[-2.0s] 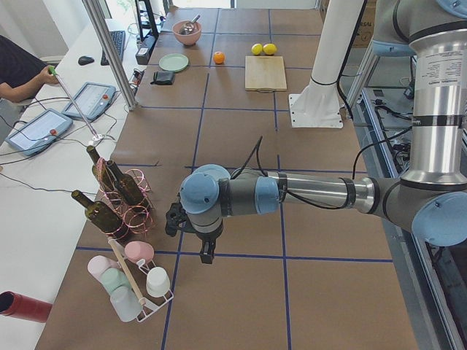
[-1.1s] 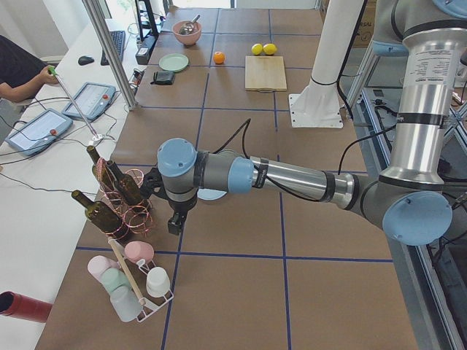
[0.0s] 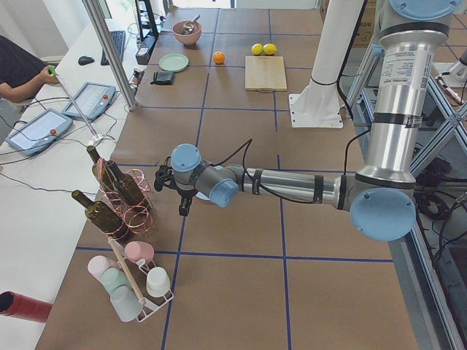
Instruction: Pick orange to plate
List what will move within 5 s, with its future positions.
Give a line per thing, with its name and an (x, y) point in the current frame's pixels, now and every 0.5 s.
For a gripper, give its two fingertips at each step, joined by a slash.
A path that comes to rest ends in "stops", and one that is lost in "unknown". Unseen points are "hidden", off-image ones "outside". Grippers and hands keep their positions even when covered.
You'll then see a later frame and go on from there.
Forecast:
robot's left gripper: (189, 211)/(193, 190) (194, 206)/(197, 186) (199, 205)/(201, 186) (201, 206)/(204, 187) (201, 204)/(204, 187) (202, 199)/(203, 190) (203, 189)/(203, 189) (202, 194)/(203, 187) (204, 198)/(207, 181) (208, 199)/(210, 181) (210, 193)/(210, 189)

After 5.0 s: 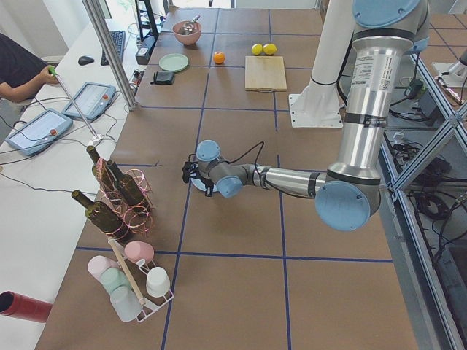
light blue plate: (211, 176) (198, 156) (186, 136) (196, 122) (207, 108) (210, 107) stops
robot's left gripper: (210, 193)/(210, 189) (205, 183)/(205, 182) (187, 149)/(187, 149) (202, 121)/(202, 120) (213, 116)/(213, 115) (213, 119)/(212, 114) (194, 125)/(196, 109) (186, 128)/(189, 113) (186, 130)/(189, 115) stops
robot's right gripper: (211, 7)/(212, 4) (210, 7)/(211, 4) (206, 12)/(207, 8) (206, 20)/(207, 15) (206, 27)/(208, 22) (207, 31)/(209, 26) (213, 46)/(214, 39) (218, 56)/(218, 48) (219, 59)/(219, 51) (219, 62)/(219, 54) (218, 61)/(217, 54)

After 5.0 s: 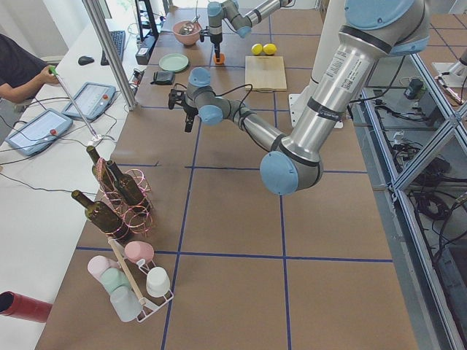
orange: (219, 58) (210, 58) (210, 72) (213, 88) (215, 103) (213, 105) stops
robot's left gripper: (187, 133)/(189, 118) (178, 135)/(183, 121) (165, 134)/(170, 118) (166, 148)/(171, 132) (165, 155)/(169, 138) (168, 173)/(175, 156) (161, 201)/(173, 183) (167, 232)/(180, 210) (186, 254)/(195, 228) (201, 266)/(208, 238) (203, 267)/(209, 239)
robot's right gripper: (218, 61)/(217, 55) (209, 61)/(209, 56) (205, 81)/(207, 75) (209, 103)/(210, 96) (213, 108)/(214, 100) (203, 96)/(205, 86) (194, 60)/(195, 51) (201, 26)/(199, 19) (212, 12)/(211, 7) (216, 8)/(215, 3) (223, 5)/(223, 1)

